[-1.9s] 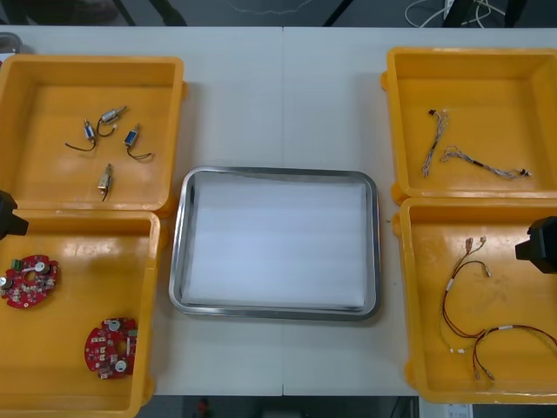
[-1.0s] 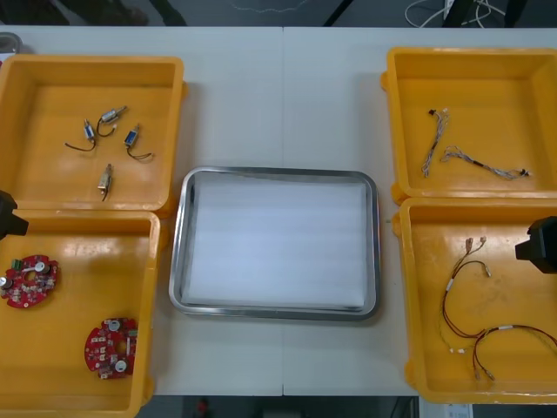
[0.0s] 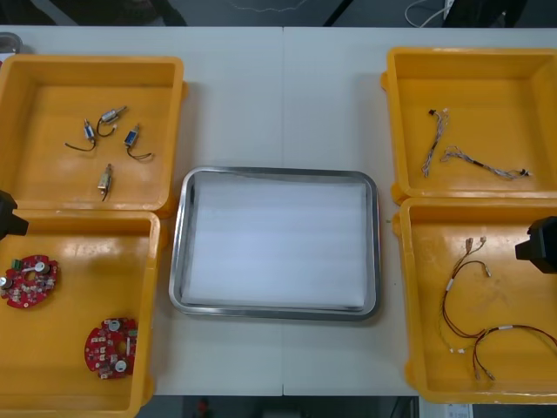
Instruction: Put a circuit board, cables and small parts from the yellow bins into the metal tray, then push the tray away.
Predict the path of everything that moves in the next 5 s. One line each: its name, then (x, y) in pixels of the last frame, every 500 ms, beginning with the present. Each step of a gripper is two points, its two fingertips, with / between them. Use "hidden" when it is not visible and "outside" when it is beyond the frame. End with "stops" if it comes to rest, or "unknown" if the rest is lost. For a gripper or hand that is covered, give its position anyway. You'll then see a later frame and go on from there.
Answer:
red round circuit board: (29, 281) (29, 281) (29, 281) (29, 281) (29, 281) (29, 281) (29, 281) (29, 282) (29, 283) (28, 282) (13, 277)
left gripper: (27, 223)/(24, 234) (27, 223)/(24, 234) (27, 223)/(24, 234) (28, 229)/(25, 240) (26, 241)/(22, 251) (38, 250)/(25, 255) (53, 257)/(30, 258) (65, 264)/(35, 261) (64, 271)/(36, 269) (53, 272)/(35, 270) (38, 267)/(20, 264)
right gripper: (516, 246)/(518, 259) (516, 246)/(518, 259) (516, 246)/(518, 259) (516, 246)/(518, 259) (522, 245)/(523, 257) (524, 256)/(533, 273) (523, 274)/(544, 296) (518, 290)/(547, 317) (499, 301)/(527, 328) (488, 309)/(513, 338) (480, 314)/(500, 340)

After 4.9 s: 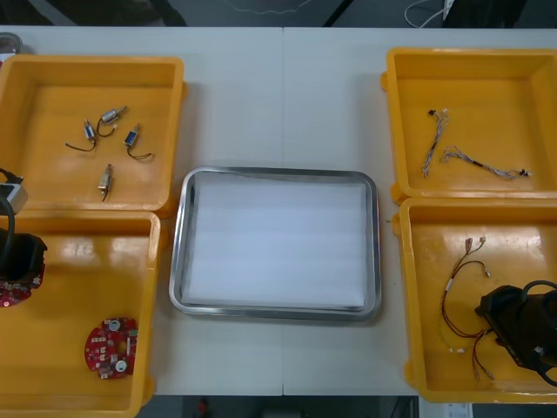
red round circuit board: (16, 279) (2, 273) (44, 233) (108, 240) (173, 246) (204, 254) (212, 261) (221, 269) stops
red, black and yellow cable: (513, 345) (513, 345) (524, 338) hidden hidden hidden hidden (531, 259) (509, 257) (472, 250) (398, 229)
left gripper: (41, 268)/(23, 266) (26, 261)/(8, 259) (70, 230)/(50, 223) (136, 238)/(117, 231) (203, 246)/(184, 239) (234, 254)/(215, 247) (241, 262)/(221, 256) (248, 270)/(228, 264) (227, 239)/(203, 231) (192, 200)/(164, 190) (127, 162)/(97, 158)
right gripper: (478, 311)/(501, 342) (491, 324)/(496, 331) (501, 318)/(507, 325) outside outside outside outside (528, 259)/(532, 266) (507, 257)/(511, 264) (471, 251)/(476, 258) (395, 231)/(399, 238)

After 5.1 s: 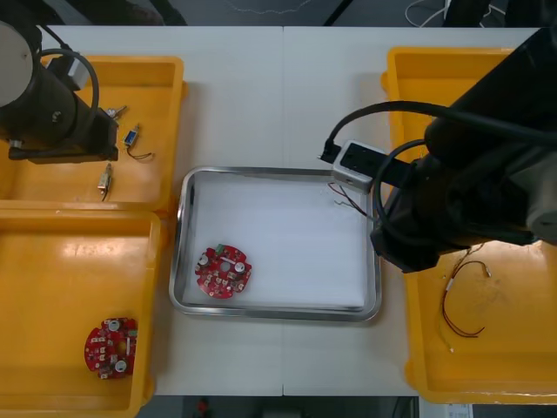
red, black and yellow cable: (383, 225) hidden (308, 259) (306, 262) (302, 266) stops
small blue solenoid with wire: hidden (87, 135) (87, 135) (87, 135) hidden hidden hidden (70, 138) hidden hidden hidden
left gripper: (114, 155)/(84, 152) (96, 143)/(68, 140) (92, 131)/(67, 131) (94, 129)/(71, 131) (98, 132)/(76, 135) (98, 133)/(83, 135) (94, 136)/(85, 138) (81, 136)/(70, 137) (98, 139)/(87, 138) (173, 171)/(162, 167) (217, 203)/(206, 199)
right gripper: (379, 227)/(384, 234) (347, 245)/(348, 252) (324, 264)/(324, 271) (311, 275)/(311, 282) (305, 272)/(305, 290) (307, 262)/(307, 293) (328, 247)/(326, 281) (349, 196)/(342, 229) (407, 147)/(396, 169) (461, 116)/(453, 132) (504, 120)/(496, 136)

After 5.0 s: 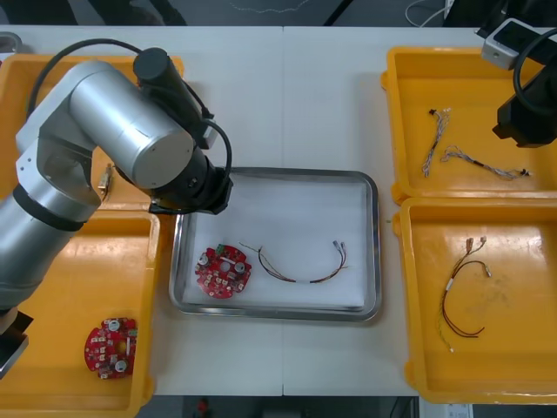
grey twisted cable: (485, 165) (485, 165) (485, 165) (485, 165) (485, 165) (485, 165) (485, 165) (486, 164) (483, 158) (483, 144) (468, 122)
left gripper: (217, 203)/(206, 199) (219, 220)/(210, 216) (224, 223)/(205, 215) (212, 202)/(188, 193) (176, 168)/(148, 162) (131, 146)/(102, 142) (120, 124)/(92, 120) (116, 110)/(92, 103) (110, 109)/(89, 100) (106, 113)/(88, 103) (111, 118)/(95, 107)
right gripper: (504, 120)/(496, 136) (534, 125)/(528, 136) (541, 135)/(534, 149) (538, 138)/(531, 152) (524, 140)/(516, 155) (499, 153)/(490, 169) (486, 162)/(478, 177) (486, 162)/(481, 172) (485, 156)/(483, 162) (487, 142)/(485, 148) (473, 119)/(471, 125)

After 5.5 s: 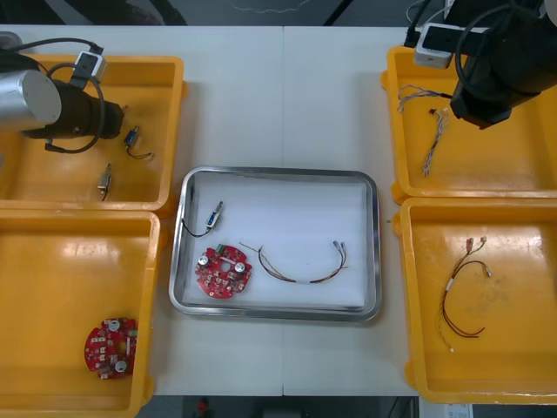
grey twisted cable: (453, 100) (383, 113) (323, 171) (319, 204) (319, 209) stops
small silver solenoid with wire: (110, 118) (108, 118) (88, 120) (73, 117) (74, 117) (96, 118) (109, 122) (140, 133) (174, 145) hidden hidden
left gripper: (117, 123)/(103, 111) (113, 120)/(104, 112) (91, 122)/(83, 114) (76, 119)/(67, 111) (77, 119)/(68, 110) (99, 120)/(90, 111) (112, 124)/(103, 115) (143, 134)/(134, 126) (193, 161)/(184, 153) (230, 199)/(221, 191) (250, 224)/(241, 216)
right gripper: (459, 96)/(457, 103) (386, 108)/(384, 115) (325, 165)/(323, 172) (316, 199)/(314, 206) (314, 205)/(313, 212) (313, 206)/(310, 215) (318, 197)/(313, 216) (338, 198)/(330, 222) (382, 209)/(376, 231) (431, 212)/(437, 235) (477, 224)/(486, 239)

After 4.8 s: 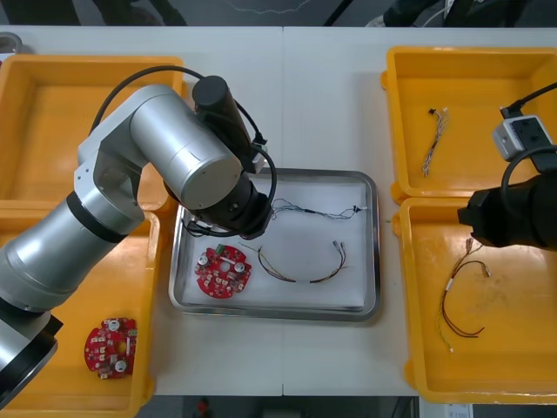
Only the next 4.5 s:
left gripper: (252, 222)/(243, 214) (248, 225)/(238, 217) (249, 227)/(234, 214) (235, 201)/(212, 186) (187, 179)/(164, 167) (112, 188)/(90, 182) (66, 211)/(53, 214) (35, 234)/(30, 244) stops
right gripper: (460, 214)/(473, 237) (496, 233)/(500, 247) (511, 240)/(512, 253) (500, 243)/(500, 257) (452, 247)/(452, 261) (365, 249)/(365, 263) (316, 275)/(316, 288) (278, 306)/(278, 318) (255, 322)/(255, 335) (254, 322)/(254, 335)

